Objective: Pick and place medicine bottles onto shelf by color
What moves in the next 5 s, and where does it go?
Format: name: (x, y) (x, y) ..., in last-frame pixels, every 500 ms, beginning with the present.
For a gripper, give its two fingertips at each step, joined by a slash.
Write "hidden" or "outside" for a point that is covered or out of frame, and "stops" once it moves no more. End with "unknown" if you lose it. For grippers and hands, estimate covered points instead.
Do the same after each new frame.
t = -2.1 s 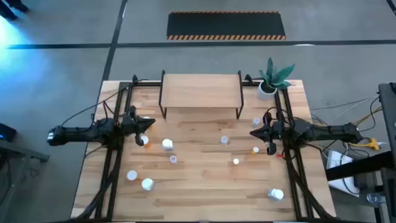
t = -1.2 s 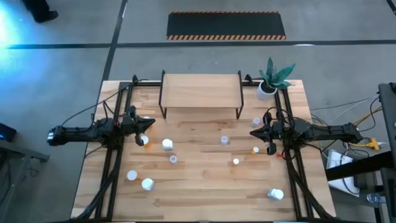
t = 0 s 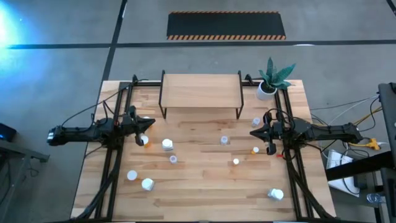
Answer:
white medicine bottle with blue label: (168, 145) (168, 145) (168, 145) (168, 145) (168, 146) (168, 146) (168, 150) (167, 153) (167, 152) (165, 152) hidden
robot's left gripper: (157, 122)/(157, 122) (157, 122)/(157, 122) (156, 119)/(156, 119) (169, 122)/(169, 128) (166, 134)/(167, 145) (167, 139)/(169, 150) (167, 137)/(170, 148) (154, 142)/(163, 146) (158, 148)/(169, 147) (159, 147)/(169, 146) (164, 145)/(171, 144)
robot's right gripper: (249, 135)/(249, 135) (250, 133)/(250, 133) (250, 125)/(250, 125) stops

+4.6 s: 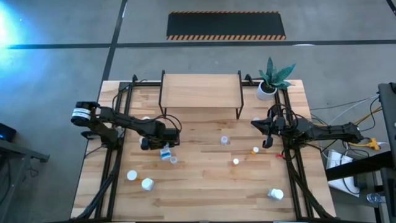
white medicine bottle with blue label: (165, 152) hidden hidden hidden (177, 74) hidden (178, 76) stops
robot's left gripper: (161, 147)/(170, 146) (167, 141)/(174, 141) (183, 87)/(190, 90) (174, 68)/(181, 69) (173, 69)/(182, 70) (169, 66)/(183, 69) (165, 73)/(179, 82) (154, 142)/(166, 149) (145, 180)/(160, 185) (139, 183)/(154, 188) (144, 184)/(154, 187)

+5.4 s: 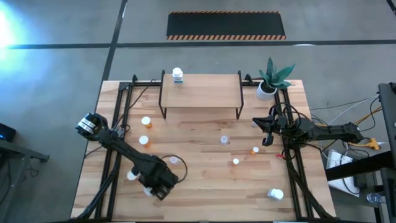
white medicine bottle with blue label: (150, 189) (171, 152) (173, 92) (176, 88) stops
robot's left gripper: (147, 188)/(151, 193) (165, 148)/(167, 154) (167, 89)/(167, 95) (172, 85)/(170, 92) (173, 83)/(171, 92) (175, 79)/(174, 90) (169, 75)/(171, 88) (176, 107)/(180, 119) (184, 137)/(188, 149) (187, 144)/(189, 156) (185, 144)/(188, 156)
robot's right gripper: (251, 121)/(251, 121) (251, 121)/(251, 121) (251, 121)/(251, 121) (251, 120)/(251, 120) (251, 120)/(251, 120) (251, 120)/(251, 120) (251, 120)/(251, 120) (249, 119)/(249, 118) (242, 130)/(242, 130) (262, 166)/(263, 159) (282, 203)/(284, 190)

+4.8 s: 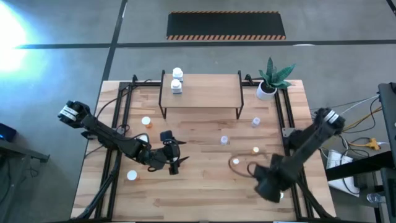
white medicine bottle with blue label: (275, 194) hidden hidden hidden hidden (236, 188) (206, 161) (178, 117) (172, 101) (173, 98) (175, 96)
robot's left gripper: (186, 144)/(189, 156) (185, 144)/(188, 156) (185, 145)/(188, 158) (185, 145)/(187, 158) (185, 146)/(187, 158) (183, 147)/(185, 160) (169, 143)/(173, 155) (165, 139)/(170, 151) stops
robot's right gripper: (274, 191)/(276, 180) (278, 202)/(281, 191) (280, 193)/(277, 183) (283, 192)/(274, 180) (284, 193)/(274, 182) (268, 200)/(264, 191) (197, 162)/(200, 153) (170, 111)/(177, 105) (168, 95)/(176, 92) (168, 93)/(177, 91) (165, 94)/(178, 90)

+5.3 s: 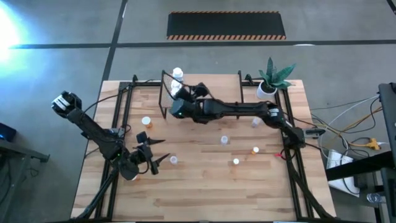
robot's left gripper: (165, 141)/(170, 153) (161, 120)/(168, 130) (161, 103)/(166, 108) (172, 99)/(172, 99) (172, 98)/(172, 98) (168, 95)/(168, 95) (174, 106)/(174, 106) (174, 105)/(174, 105) (170, 107)/(170, 107) (152, 142)/(152, 142) (126, 164)/(127, 165)
robot's right gripper: (180, 98)/(190, 88) (189, 118)/(189, 107) (190, 86)/(190, 85) (184, 86)/(184, 85) (182, 89)/(182, 89) (181, 95)/(182, 94) (183, 94)/(183, 94) (182, 97)/(182, 97) (191, 94)/(191, 94) (198, 118)/(198, 118) (195, 128)/(195, 128)

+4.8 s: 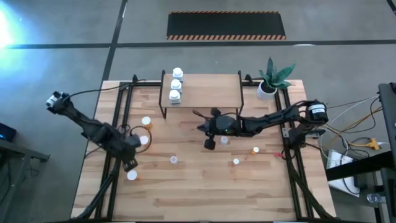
orange pill bottle with white cap: (133, 176) (133, 176) (133, 176) (138, 170) (140, 168) (152, 167) hidden hidden hidden (198, 151) (198, 151)
robot's left gripper: (133, 159)/(133, 159) (118, 168)/(121, 172) (122, 169)/(126, 180) (131, 163)/(135, 174) (136, 161)/(139, 171) (151, 163)/(152, 170) (191, 150)/(191, 157) (197, 148)/(197, 156) (199, 144)/(199, 155) (195, 143)/(196, 156) (177, 139)/(181, 151)
robot's right gripper: (196, 128)/(196, 127) (195, 128)/(195, 128) (195, 131)/(195, 131) (195, 131)/(195, 131) (195, 131)/(195, 131) (207, 128)/(207, 127) (220, 142)/(220, 141) (224, 145)/(224, 145) (223, 145)/(224, 145) (222, 147)/(222, 146) (207, 156)/(207, 146)

